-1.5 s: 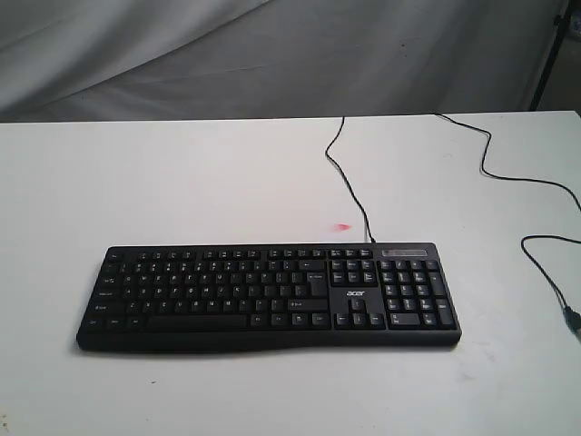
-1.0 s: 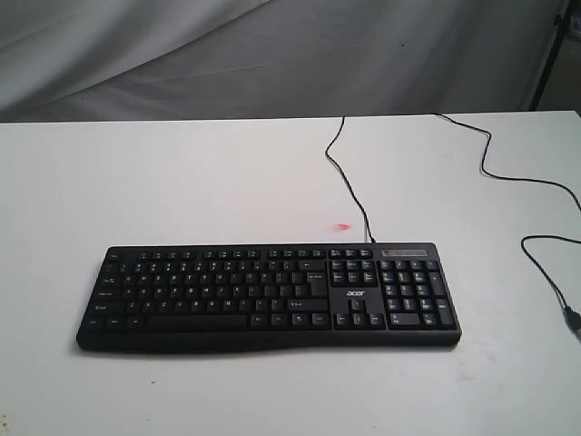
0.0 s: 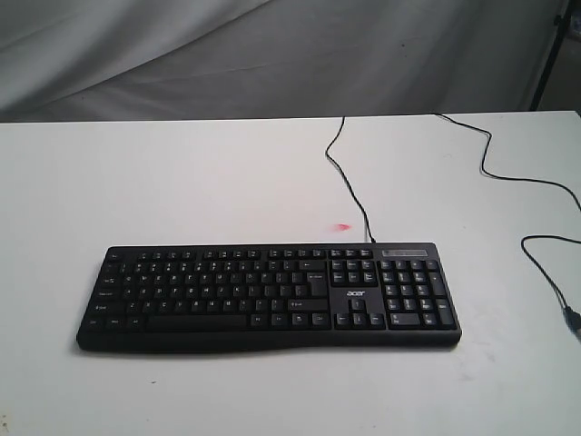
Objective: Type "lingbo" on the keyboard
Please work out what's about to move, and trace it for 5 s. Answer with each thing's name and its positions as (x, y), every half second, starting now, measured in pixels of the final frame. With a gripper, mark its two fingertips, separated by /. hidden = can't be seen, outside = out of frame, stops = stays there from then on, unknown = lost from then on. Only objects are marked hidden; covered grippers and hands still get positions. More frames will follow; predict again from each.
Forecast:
robot's right gripper: outside (527, 251)/(527, 251) (301, 199)/(301, 199) (246, 262)/(246, 262) (237, 273)/(237, 273) (243, 272)/(243, 272) (246, 276)/(246, 276) (250, 281)/(250, 281) (250, 285)/(250, 285) (244, 267)/(244, 267) (227, 249)/(227, 249)

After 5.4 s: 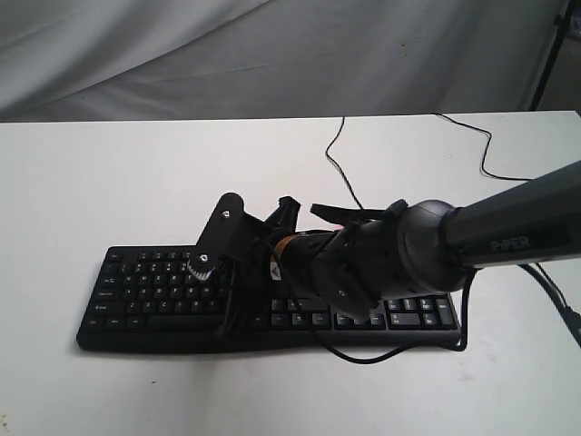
robot's right gripper: (227, 264)/(227, 264) (227, 264)/(227, 264) (229, 273)/(229, 273) (214, 281)/(214, 281) (204, 292)/(204, 292) (204, 300)/(204, 300) (203, 296)/(203, 296) (181, 257)/(181, 257) (183, 272)/(183, 272) (177, 271)/(177, 271) (185, 280)/(185, 280)

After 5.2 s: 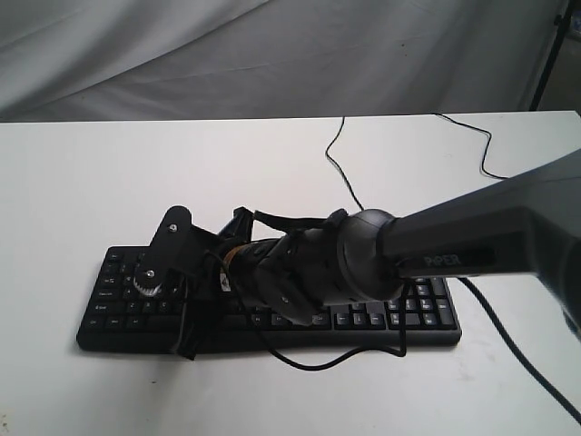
robot's right gripper: (185, 281)/(185, 281) (187, 288)/(187, 288) (192, 279)/(192, 279) (190, 286)/(190, 286) (183, 298)/(183, 298) (186, 295)/(186, 295) (187, 294)/(187, 294) (192, 304)/(192, 304) (189, 292)/(189, 292) (221, 256)/(221, 256) (239, 255)/(239, 255)

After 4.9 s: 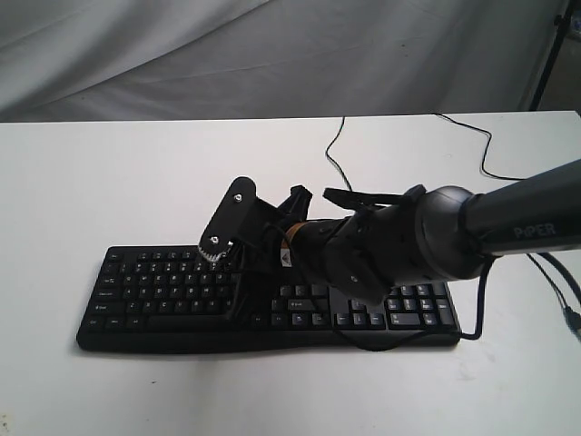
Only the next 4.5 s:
robot's right gripper: (235, 253)/(235, 253) (244, 261)/(244, 261) (247, 271)/(247, 271) (247, 214)/(247, 214) (399, 194)/(399, 194) (464, 241)/(464, 241) outside outside outside outside

